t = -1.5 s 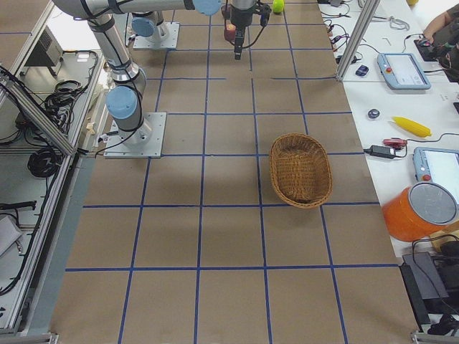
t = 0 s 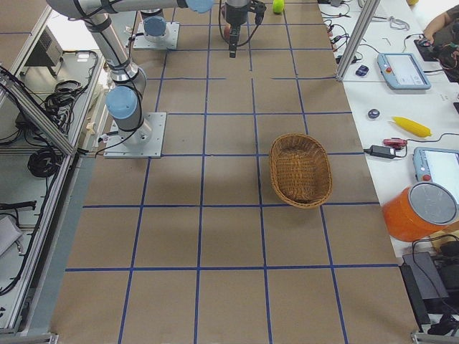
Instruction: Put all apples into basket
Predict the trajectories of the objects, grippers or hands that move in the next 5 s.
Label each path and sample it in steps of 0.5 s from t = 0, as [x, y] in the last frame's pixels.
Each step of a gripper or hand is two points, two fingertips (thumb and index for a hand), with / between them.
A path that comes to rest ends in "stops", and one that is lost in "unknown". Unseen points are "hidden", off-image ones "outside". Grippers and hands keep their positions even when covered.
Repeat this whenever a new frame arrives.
red apple: [230, 33] hidden hidden hidden [251, 36] [252, 52] [253, 68] [254, 77] stops
robot's left gripper: [233, 10]/[235, 18] [230, 23]/[231, 32] [229, 29]/[231, 37] [238, 26]/[241, 32] [250, 36]/[255, 42] [251, 59]/[255, 66] [250, 70]/[255, 77] [252, 60]/[257, 68] [248, 31]/[252, 41] [238, 9]/[238, 19] [234, 3]/[232, 11]
robot's right gripper: [235, 43]/[233, 57] [235, 43]/[233, 57] [235, 44]/[233, 58] [235, 44]/[233, 58] [235, 44]/[233, 58] [239, 51]/[236, 65] [244, 62]/[240, 76] [250, 70]/[248, 84] [253, 64]/[251, 78] [258, 58]/[255, 70] [255, 61]/[252, 73]

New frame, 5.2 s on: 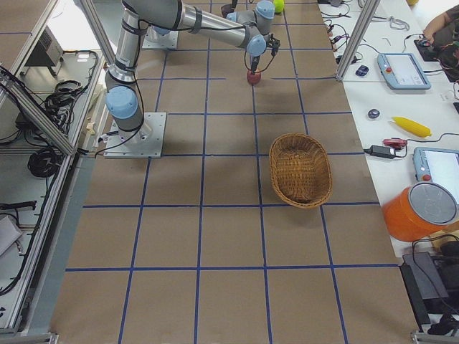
red apple: [254, 77] [254, 76] [255, 76] [269, 85] [282, 93] [287, 120] [292, 148] [296, 177] [299, 183] [302, 189] [303, 190]
dark purple apple: [227, 11] [227, 11] [227, 12] [236, 17] [245, 21] [251, 35] [257, 51] [264, 66] [265, 67] stops
robot's left gripper: [233, 4]/[232, 13] [230, 9]/[228, 17] [230, 11]/[229, 18] [237, 13]/[236, 18] [248, 19]/[250, 25] [253, 46]/[258, 52] [250, 65]/[257, 70] [252, 57]/[261, 62] [258, 32]/[264, 37] [262, 10]/[266, 16] outside/[276, 2]
robot's right gripper: [255, 63]/[252, 74] [255, 67]/[252, 79] [253, 71]/[251, 81] [261, 66]/[259, 75] [281, 86]/[280, 99] [287, 125]/[288, 139] [290, 160]/[293, 175] [293, 175]/[296, 190] [297, 178]/[301, 194] [298, 158]/[302, 177] [289, 107]/[290, 123]

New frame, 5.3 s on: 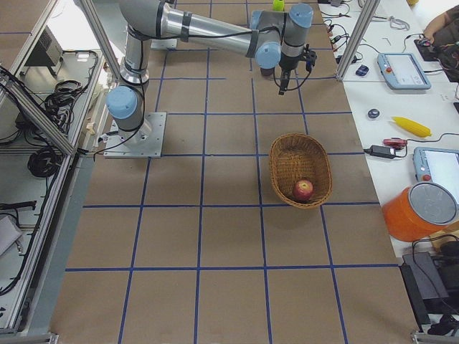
dark purple apple: [267, 67] [267, 67] [267, 67] [267, 67] [267, 67] [271, 73] [282, 86] [292, 102] [296, 130] [299, 156] [296, 164]
green apple: [278, 6] [278, 6] [278, 6] [278, 6] [278, 6] [273, 4] hidden hidden hidden [244, 72] [244, 72]
robot's left gripper: outside/[280, 2] outside/[277, 5] [276, 1]/[276, 9] [276, 5]/[276, 12] [274, 2]/[274, 8] [265, 12]/[267, 18] [258, 28]/[263, 35] [246, 59]/[252, 67] [238, 71]/[245, 79] [242, 63]/[250, 72] [239, 39]/[246, 47]
robot's right gripper: [283, 79]/[281, 93] [271, 51]/[266, 63] [267, 49]/[262, 61] [266, 53]/[261, 65] [267, 59]/[262, 70] [269, 65]/[265, 74] [280, 64]/[275, 74] [291, 100]/[288, 113] [292, 129]/[292, 144] [296, 151]/[298, 165] [293, 155]/[295, 171]

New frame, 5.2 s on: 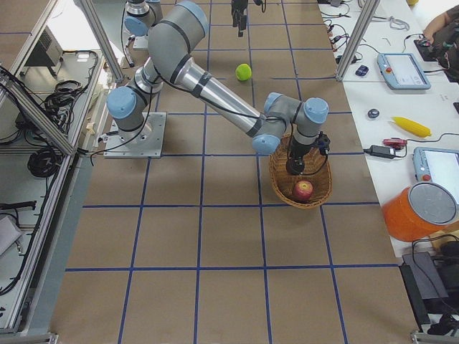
green apple: [244, 72] hidden hidden hidden hidden [244, 72] [246, 71] [248, 69] [262, 82] [281, 101] [286, 119]
robot's left gripper: [234, 27]/[239, 36] outside/[230, 7] outside outside outside stops
robot's right gripper: [292, 158]/[293, 174] [292, 153]/[294, 171] [286, 100]/[287, 118] [264, 54]/[266, 68] [248, 57]/[251, 71] [242, 61]/[245, 74] [242, 66]/[245, 79] [245, 67]/[247, 79] [263, 66]/[264, 79] [283, 92]/[284, 107] [292, 122]/[294, 138]

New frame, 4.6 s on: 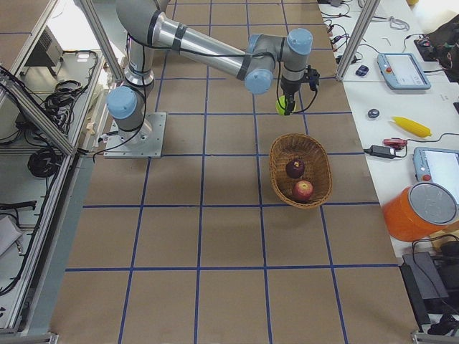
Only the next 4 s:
green apple: [285, 105] [287, 123] [288, 141] [289, 154] stops
human hand: outside outside outside [400, 19]/[394, 16] [403, 13]/[396, 13] [406, 8]/[399, 11] [405, 9]/[398, 13] [403, 11]/[397, 15] [402, 12]/[395, 16]
robot's right gripper: [285, 100]/[287, 115] [293, 128]/[295, 144] [290, 141]/[292, 158] [286, 136]/[287, 154] [273, 109]/[271, 127] [252, 69]/[249, 87] [244, 47]/[241, 62] [238, 42]/[236, 57] [237, 43]/[235, 58]

